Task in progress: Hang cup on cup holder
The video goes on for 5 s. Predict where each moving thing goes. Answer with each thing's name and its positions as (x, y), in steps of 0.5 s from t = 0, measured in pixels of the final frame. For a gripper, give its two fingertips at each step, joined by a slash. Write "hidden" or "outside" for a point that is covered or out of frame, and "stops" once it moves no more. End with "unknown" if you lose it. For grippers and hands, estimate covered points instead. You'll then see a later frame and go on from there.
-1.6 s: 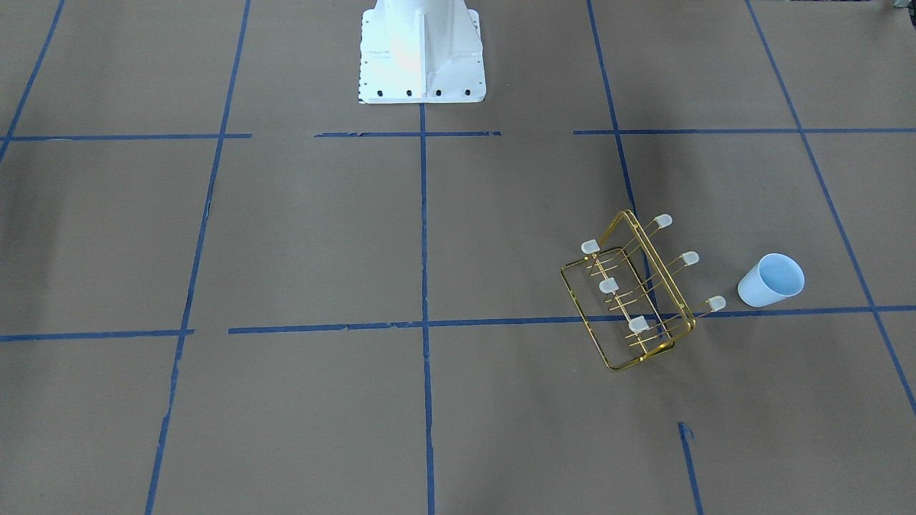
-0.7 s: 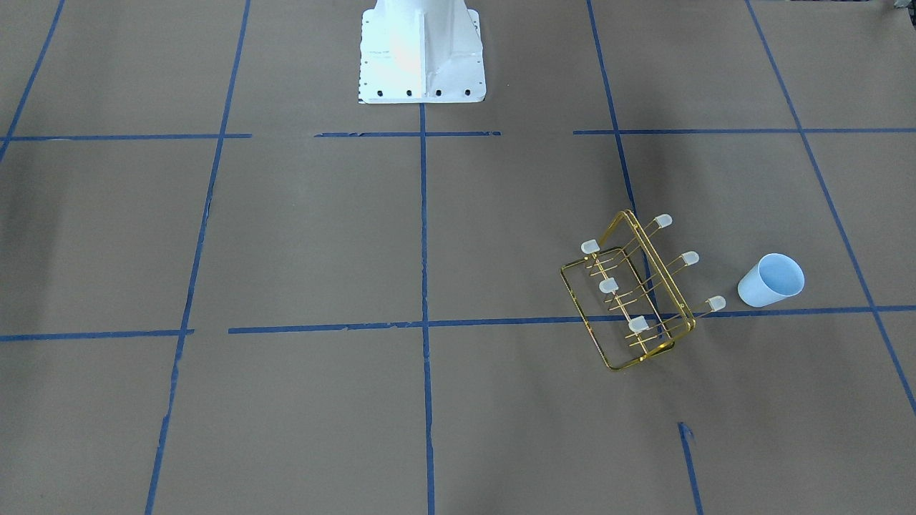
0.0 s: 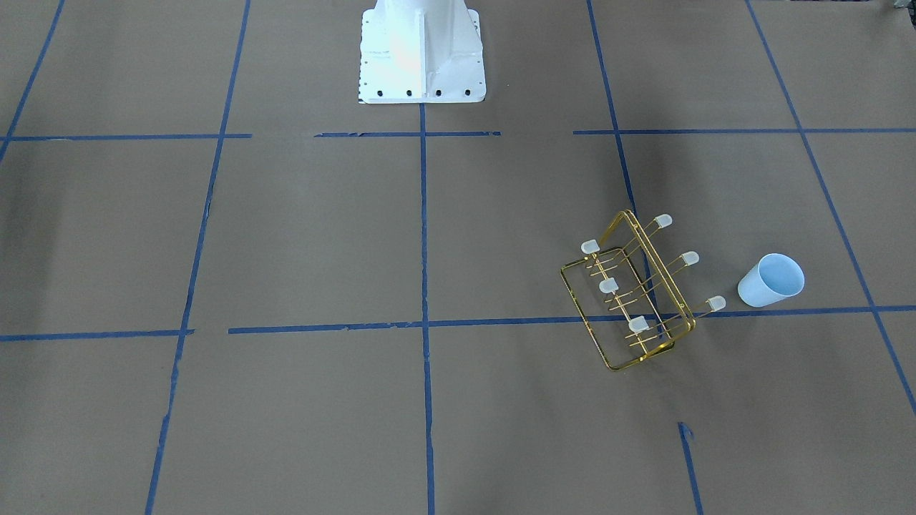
robot's left gripper: outside outside outside outside outside/(893, 236) (892, 242)/(831, 241) (865, 237)/(806, 241) (827, 231)/(775, 237) (823, 236)/(774, 244) (812, 251)/(764, 260) (803, 261)/(755, 270)

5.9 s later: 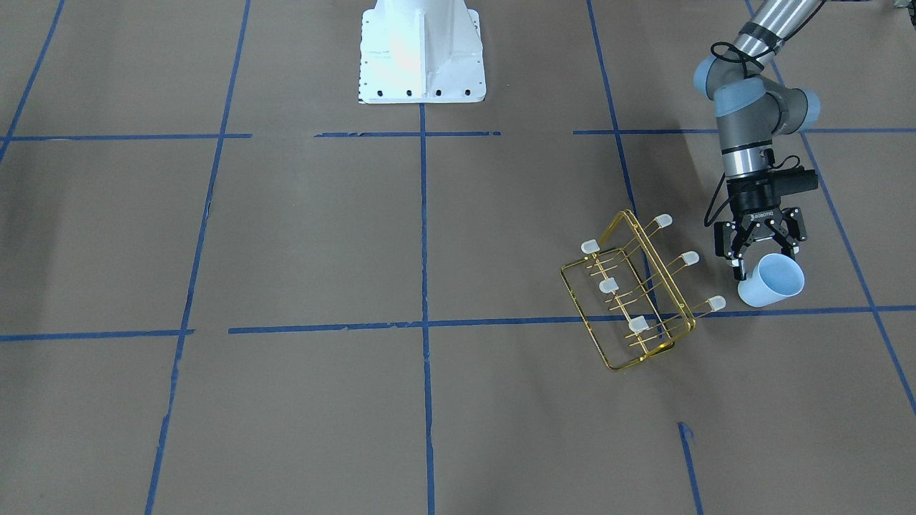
light blue cup: (771, 280) (776, 287) (781, 293) (786, 299) (783, 296) (779, 294) (783, 270) (788, 240) (798, 213) (818, 193) (825, 173)
robot's left gripper: (789, 272)/(742, 281) (786, 277)/(739, 287) (799, 293)/(752, 305) (803, 308)/(757, 321) (792, 311)/(756, 321) (787, 311)/(752, 318) (797, 287)/(757, 293) (815, 260)/(767, 264) (832, 233)/(779, 238) (861, 210)/(814, 222) (855, 180)/(833, 198)

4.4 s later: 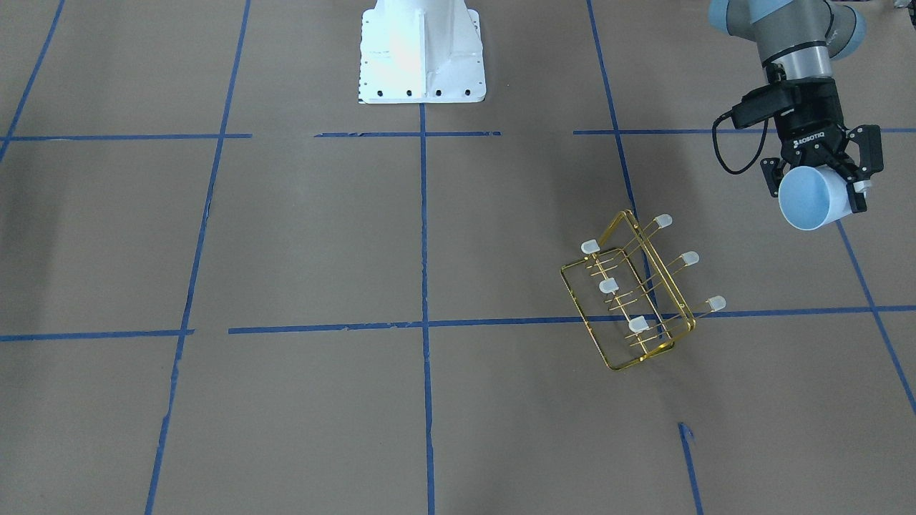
light blue cup: (816, 197) (828, 175) (795, 170) (758, 167) (725, 165) (710, 172) (697, 178) (688, 183) (688, 187) (690, 191) (691, 195)
robot's left gripper: (856, 215)/(807, 225) (859, 186)/(831, 204) (821, 163)/(820, 181) (768, 164)/(782, 178) (726, 172)/(743, 187) (707, 180)/(725, 194) (700, 183)/(717, 197) (690, 189)/(708, 202) (687, 192)/(704, 205) (699, 195)/(716, 209) (697, 202)/(713, 215)

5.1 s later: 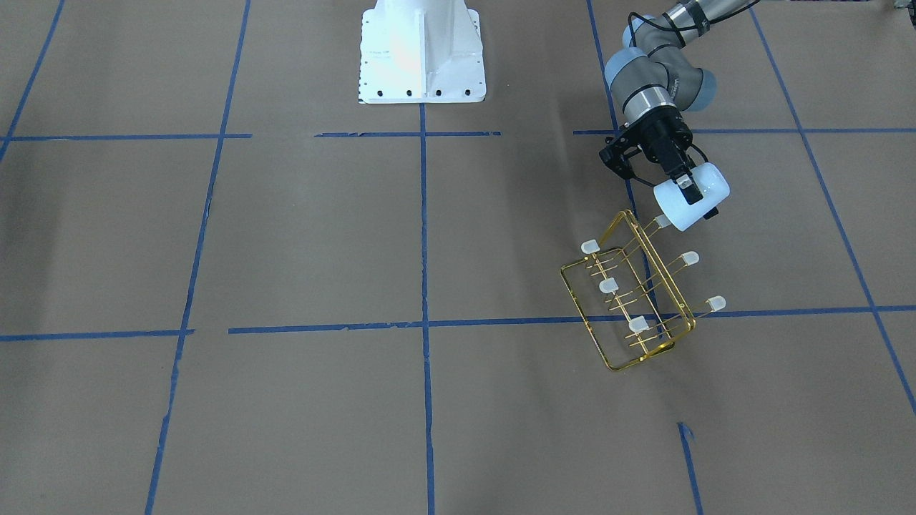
light blue cup: (691, 196) (684, 199) (677, 203) (670, 208) (663, 213) (658, 220) (653, 228) stops
robot's left gripper: (695, 203)/(711, 216) (688, 206)/(705, 218) (677, 210)/(697, 221) (669, 216)/(692, 225) (662, 222)/(686, 229) (656, 223)/(683, 230) (652, 219)/(686, 228) (664, 210)/(696, 221) (712, 173)/(737, 191) (757, 139)/(760, 171) (798, 129)/(763, 171)

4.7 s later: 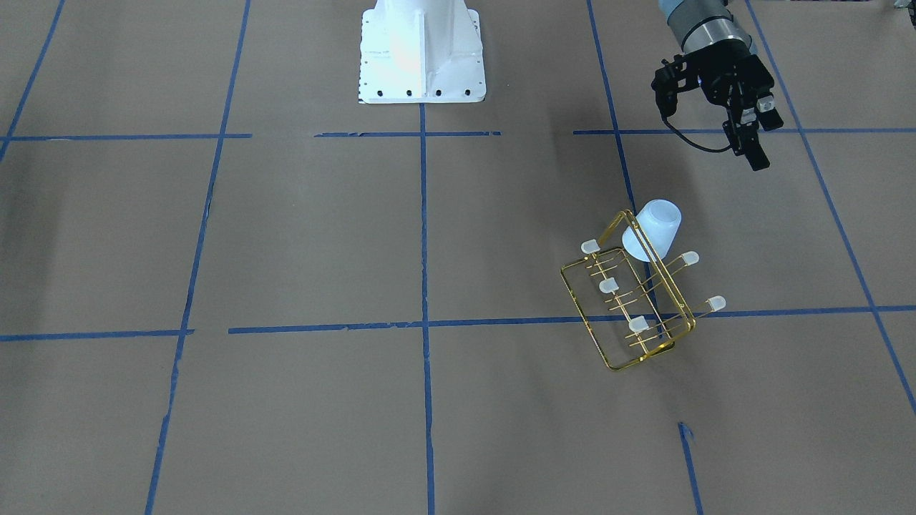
robot's left gripper: (772, 131)/(763, 168) (802, 136)/(755, 175) (777, 173)/(712, 185) (746, 206)/(687, 189) (763, 219)/(709, 195) (799, 237)/(744, 214) (901, 250)/(832, 234) outside/(896, 216) outside outside outside

